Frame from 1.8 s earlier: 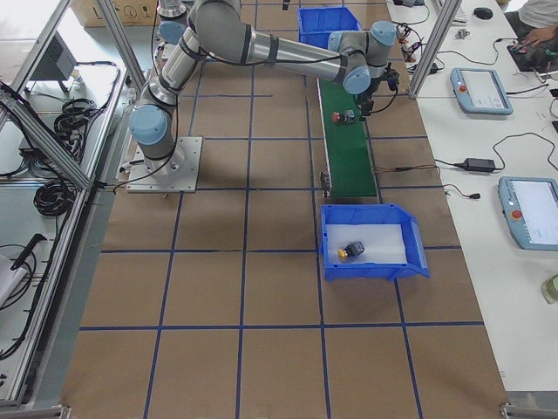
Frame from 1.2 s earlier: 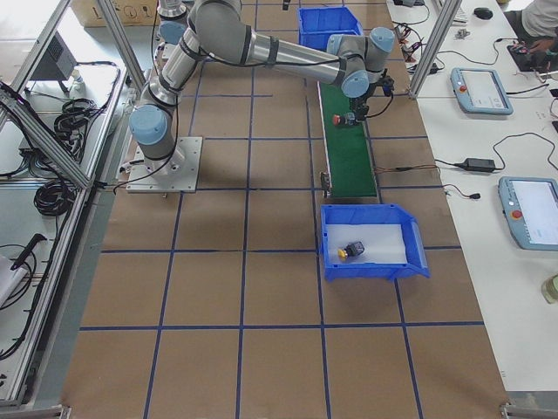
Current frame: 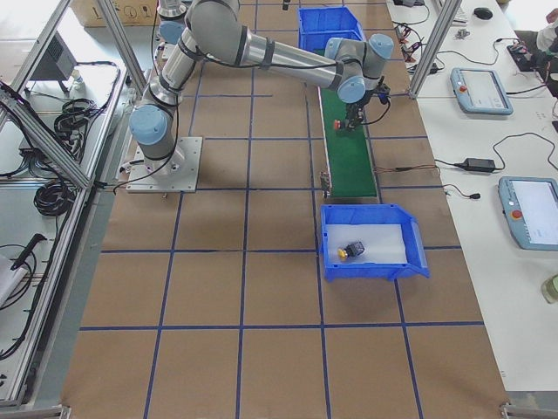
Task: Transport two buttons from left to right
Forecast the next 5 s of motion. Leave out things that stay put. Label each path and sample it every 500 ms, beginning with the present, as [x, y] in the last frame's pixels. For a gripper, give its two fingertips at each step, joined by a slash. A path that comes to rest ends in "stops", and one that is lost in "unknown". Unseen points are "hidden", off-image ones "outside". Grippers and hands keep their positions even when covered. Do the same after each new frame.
red push button with black body: [345, 125] [345, 134] [343, 145] [341, 157] [341, 171] [344, 195] [344, 230] [359, 242] [375, 254] [387, 263] [387, 263]
robot's right gripper: [346, 124]/[348, 130] [348, 128]/[349, 136] [346, 147]/[347, 156] [344, 150]/[344, 159] [346, 168]/[346, 178] [349, 203]/[348, 214] [350, 231]/[349, 241] [360, 238]/[359, 249] [368, 230]/[366, 251] [366, 181]/[369, 202] [335, 126]/[337, 147]

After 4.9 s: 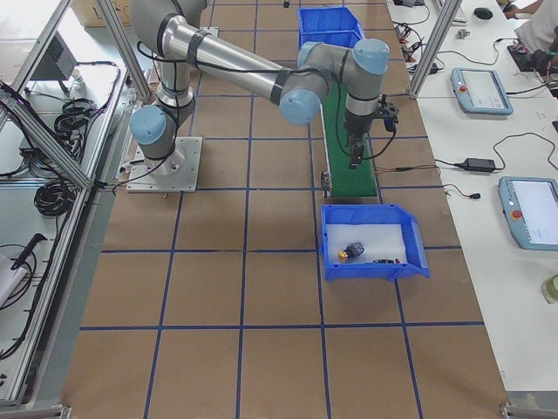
robot's left gripper: outside/[286, 8] outside/[286, 8] outside/[286, 8] outside/[286, 7] outside/[292, 0] outside outside outside outside outside outside
robot's right gripper: [339, 132]/[341, 153] [315, 93]/[316, 112] [300, 62]/[301, 81] [292, 48]/[291, 67] [308, 57]/[307, 75] [307, 59]/[306, 76] [304, 55]/[304, 72] [292, 42]/[290, 59] [287, 39]/[285, 56] [285, 42]/[283, 59] [282, 52]/[280, 67]

